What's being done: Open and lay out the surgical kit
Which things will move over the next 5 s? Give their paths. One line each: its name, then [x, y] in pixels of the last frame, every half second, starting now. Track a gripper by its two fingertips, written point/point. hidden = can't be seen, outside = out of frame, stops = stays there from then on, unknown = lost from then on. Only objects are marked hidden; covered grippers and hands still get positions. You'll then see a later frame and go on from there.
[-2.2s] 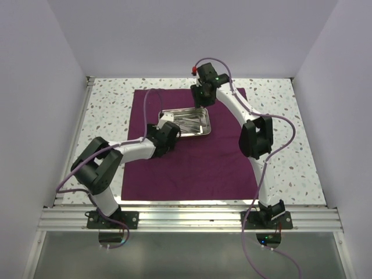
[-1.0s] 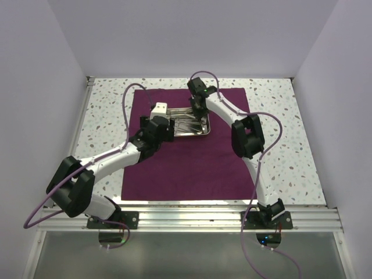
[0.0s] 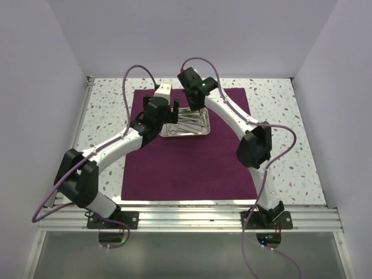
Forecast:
steel scalpel handle: [201, 117] [228, 158] [223, 170] stops
steel tweezers: [188, 120] [188, 120] [188, 120] [188, 120] [188, 120] [188, 120] [188, 120] [188, 120] [187, 119] [185, 114] [183, 102]
robot's left gripper: [154, 108]/[174, 111] [154, 111]/[174, 114] [157, 94]/[178, 96] [150, 68]/[171, 69] [152, 77]/[171, 79] [152, 77]/[172, 79] [151, 77]/[171, 79] [151, 78]/[171, 80] stops
robot's right gripper: [199, 107]/[199, 107] [227, 145]/[227, 145] [217, 157]/[237, 157] [197, 114]/[216, 115] [191, 119]/[201, 116] [193, 118]/[203, 116] [190, 121]/[200, 119] [191, 118]/[193, 118] [189, 121]/[193, 120] [190, 121]/[190, 121] [189, 105]/[189, 105]

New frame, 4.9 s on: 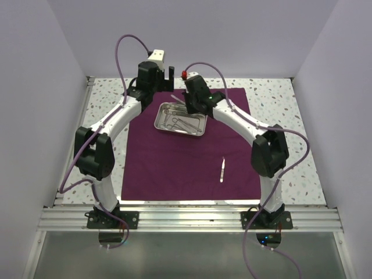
steel tweezers: [183, 102] [187, 105] hidden hidden hidden hidden [226, 170] stops
robot's right gripper: [190, 108]/[190, 108] [194, 109]/[194, 109] [222, 138]/[222, 138] [238, 173]/[238, 173] [234, 181]/[234, 181] [218, 170]/[237, 175] [194, 111]/[215, 111] [190, 114]/[204, 108] [186, 118]/[199, 112] [190, 120]/[202, 113] [191, 116]/[204, 109]

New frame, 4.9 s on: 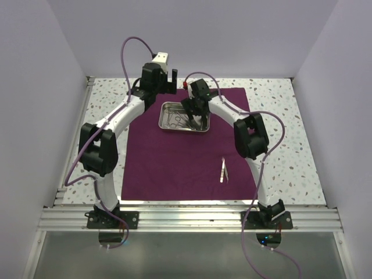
steel instrument tray: [185, 117] [185, 117] [185, 117] [185, 117] [185, 117] [187, 111] [191, 108] stops
purple cloth: [192, 144] [192, 144] [192, 144] [192, 144] [192, 144] [193, 141] [197, 137] stops
steel scalpel handle: [223, 170] [223, 170] [223, 170] [223, 170] [223, 170] [224, 165] [228, 158] stops
steel tweezers: [226, 170] [226, 170] [226, 170] [226, 170] [226, 170] [227, 165] [231, 158] stops
steel tweezers: [192, 120] [193, 120] [193, 120] [193, 120] [194, 120] [195, 115] [199, 108] stops
slim flat steel instrument: [180, 109] [180, 109] [180, 109] [180, 109] [181, 109] [182, 105] [184, 102] stops
steel ring-handled scissors: [184, 123] [184, 123] [184, 123] [184, 123] [184, 123] [186, 118] [191, 114] stops
robot's right gripper: [191, 117]/[204, 110] [188, 114]/[202, 110] [188, 105]/[202, 107] [193, 110]/[206, 114] [195, 109]/[207, 115] [199, 104]/[203, 106] [202, 99]/[202, 99] [201, 96]/[201, 96] [189, 77]/[202, 83] [190, 96]/[200, 98] [194, 102]/[202, 103]

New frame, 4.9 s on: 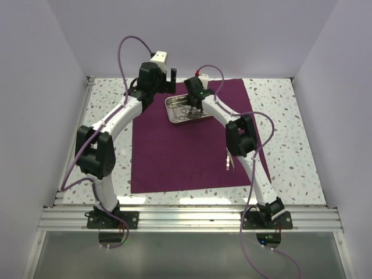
steel tweezers: [198, 106] [198, 106] [199, 106] [206, 105] [226, 144] [227, 154] [227, 163] stops
robot's left gripper: [156, 81]/[175, 84] [155, 81]/[174, 84] [155, 81]/[174, 84] [155, 80]/[174, 83] [162, 69]/[180, 71] [163, 51]/[182, 51] [160, 52]/[178, 48] [168, 85]/[184, 81] [175, 102]/[190, 97] [178, 113]/[191, 107] [178, 108]/[190, 102]
robot's right gripper: [193, 102]/[202, 104] [195, 100]/[198, 101] [198, 102]/[198, 102] [200, 86]/[200, 86] [226, 129]/[226, 129] [229, 145]/[229, 145] [220, 136]/[240, 134] [213, 94]/[234, 93] [215, 101]/[235, 101] [217, 115]/[237, 116] [220, 106]/[240, 108]

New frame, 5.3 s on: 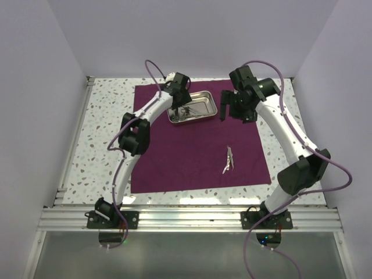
robot's left gripper: [178, 108]/[188, 103] [185, 105]/[193, 101] [189, 105]/[193, 102] [193, 103]/[193, 103] [188, 101]/[188, 101] [183, 96]/[188, 93] [189, 106]/[195, 105] [163, 104]/[167, 103] [160, 104]/[164, 103] [161, 116]/[168, 116] [164, 109]/[170, 108]
robot's right gripper: [223, 119]/[243, 121] [227, 124]/[247, 126] [228, 129]/[249, 131] [227, 130]/[248, 131] [227, 131]/[248, 132] [227, 131]/[247, 132] [228, 135]/[248, 136] [228, 136]/[248, 138] stops

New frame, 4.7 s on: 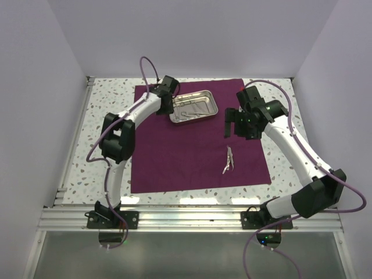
steel instrument tray: [192, 107] [192, 107] [193, 108] [187, 114] [185, 117] [185, 119] [185, 119] [185, 119] [186, 120] [187, 119] [191, 115]
slim flat steel instrument: [187, 102] [187, 102] [188, 103] [183, 108] [182, 111] [183, 112] [184, 113] [184, 113] [187, 112] [195, 109] [201, 106]
steel ring-handled scissors: [192, 115] [192, 115] [192, 116] [187, 121] [184, 125] [184, 127] [185, 127] [185, 127] [185, 128] [185, 127] [188, 123]
robot's left gripper: [162, 114]/[168, 113] [166, 110]/[170, 110] [169, 113]/[170, 113] [162, 118]/[163, 118] [160, 123]/[161, 123] [161, 123]/[161, 123] [161, 123]/[162, 123] [161, 124]/[162, 124] [161, 124]/[162, 124] [162, 123]/[163, 123] [169, 112]/[169, 112]
robot's right gripper: [226, 136]/[246, 138] [226, 136]/[246, 137] [214, 107]/[233, 108] [199, 110]/[214, 111] [183, 114]/[195, 114] [188, 115]/[196, 115] [190, 113]/[196, 113] [194, 113]/[194, 113] [194, 112]/[194, 112] [195, 90]/[195, 90] [203, 104]/[203, 104]

